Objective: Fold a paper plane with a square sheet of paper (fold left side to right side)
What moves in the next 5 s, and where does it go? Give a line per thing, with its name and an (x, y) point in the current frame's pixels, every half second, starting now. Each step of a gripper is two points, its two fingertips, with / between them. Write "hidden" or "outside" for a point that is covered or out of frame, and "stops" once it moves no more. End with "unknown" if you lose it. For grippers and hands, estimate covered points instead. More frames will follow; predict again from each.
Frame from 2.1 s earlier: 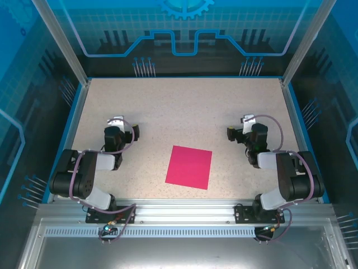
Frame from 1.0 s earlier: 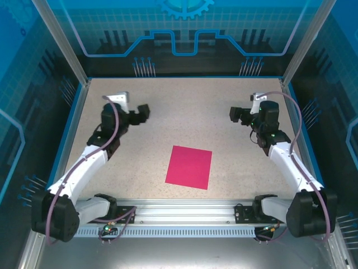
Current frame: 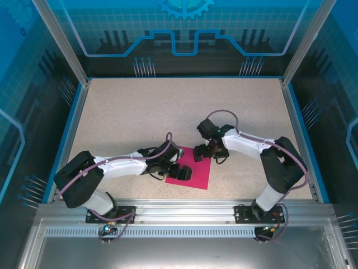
pink paper sheet: (189, 167) (190, 167) (187, 167) (192, 167) (192, 167) (192, 167) (192, 167) (192, 161) (193, 150) (195, 139) (194, 134)
robot's left gripper: (173, 173)/(189, 176) (173, 174)/(189, 177) (175, 173)/(191, 177) (176, 173)/(188, 176) (176, 173)/(187, 175) (176, 173)/(187, 176) (176, 173)/(187, 175) (170, 162)/(183, 164) (163, 139)/(175, 141) (171, 124)/(177, 133) (176, 131)/(176, 132)
robot's right gripper: (199, 158)/(218, 156) (196, 163)/(212, 160) (190, 167)/(199, 165) (193, 165)/(201, 164) (197, 159)/(212, 157) (197, 157)/(215, 153) (196, 161)/(209, 158) (197, 157)/(201, 156) (202, 134)/(204, 133) (207, 131)/(206, 128) (206, 130)/(207, 123)

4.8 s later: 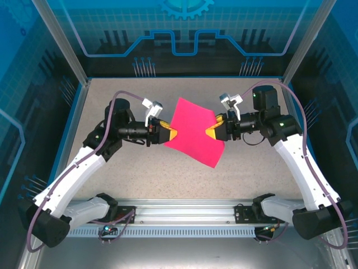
pink paper sheet: (195, 132) (191, 138) (187, 143) (187, 145) (188, 145) (189, 146) (190, 146) (191, 146) (193, 146) stops
robot's left gripper: (176, 130)/(177, 133) (175, 140)/(175, 140) (171, 150)/(172, 150) (171, 146)/(172, 146) (171, 147)/(175, 146) (181, 148)/(187, 146) (184, 148)/(188, 147) (185, 148)/(189, 147) (176, 145)/(184, 144) (178, 149)/(186, 147) (181, 149)/(189, 147)
robot's right gripper: (207, 132)/(206, 128) (215, 120)/(228, 116) (207, 133)/(218, 136) (199, 137)/(204, 139) (198, 142)/(202, 143) (198, 142)/(202, 144) (195, 133)/(200, 136) (188, 137)/(191, 138) (197, 140)/(197, 140) (201, 143)/(201, 143) (201, 143)/(201, 143)

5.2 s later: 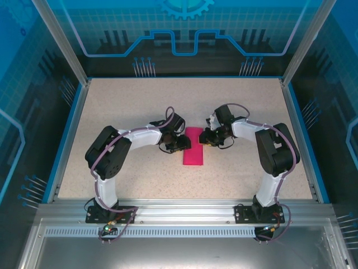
robot's left gripper: (181, 150)/(189, 148) (182, 150)/(190, 148) (182, 150)/(190, 148) (183, 150)/(190, 148) (183, 150)/(190, 148) (183, 150)/(190, 149) (183, 150)/(190, 149) (183, 150)/(190, 149) (183, 150)/(190, 149) (183, 150)/(191, 148) (187, 141)/(194, 140)
robot's right gripper: (200, 143)/(203, 144) (211, 141)/(218, 143) (213, 146)/(219, 147) (213, 146)/(219, 148) (213, 146)/(219, 148) (213, 146)/(220, 148) (213, 146)/(219, 148) (209, 146)/(212, 148) (200, 152)/(202, 152) stops

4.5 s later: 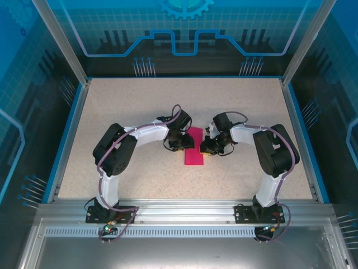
robot's left gripper: (183, 150)/(191, 148) (187, 141)/(194, 140) (192, 147)/(198, 146) (188, 150)/(192, 149) (188, 150)/(192, 149) (188, 150)/(193, 149) (188, 150)/(193, 149) (182, 159)/(187, 158) (187, 149)/(191, 148) (191, 154)/(195, 154) (191, 162)/(195, 161)
robot's right gripper: (201, 153)/(202, 153) (201, 153)/(202, 153) (201, 153)/(202, 153) (201, 153)/(202, 153) (200, 147)/(202, 148) (195, 138)/(196, 138) (196, 141)/(197, 141) stops

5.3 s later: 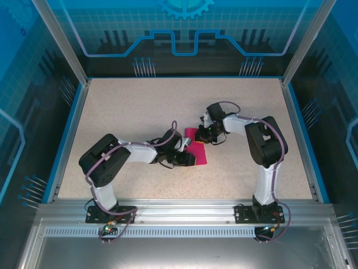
robot's left gripper: (191, 164)/(195, 164) (189, 161)/(194, 161) (194, 156)/(199, 156) (194, 156)/(199, 156) (194, 156)/(199, 156) (194, 156)/(199, 156) (194, 148)/(199, 148) (192, 147)/(198, 146) (188, 138)/(194, 137) (185, 131)/(190, 129) (175, 124)/(181, 122)
robot's right gripper: (196, 141)/(197, 142) (196, 141)/(197, 142) (195, 141)/(197, 142) (198, 136)/(202, 137) (206, 158)/(207, 159) (203, 162)/(204, 163) (204, 163)/(205, 163) (204, 163)/(205, 163) (204, 163)/(205, 163) (204, 163)/(205, 163) (202, 159)/(206, 160)

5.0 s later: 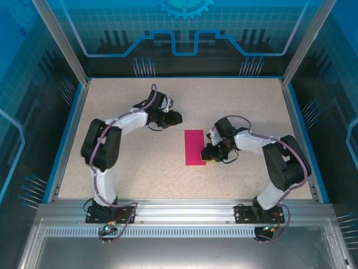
robot's left gripper: (175, 124)/(181, 122) (182, 150)/(189, 149) (186, 155)/(192, 154) (186, 155)/(192, 154) (185, 156)/(191, 155) (186, 151)/(193, 151) (186, 142)/(192, 142) stops
robot's right gripper: (202, 159)/(206, 160) (207, 144)/(216, 145) (207, 147)/(216, 148) (206, 149)/(215, 150) (204, 147)/(212, 149) (205, 147)/(213, 148) (205, 147)/(214, 149) (204, 148)/(213, 150) (202, 150)/(209, 152) (200, 151)/(206, 154) (198, 152)/(204, 155)

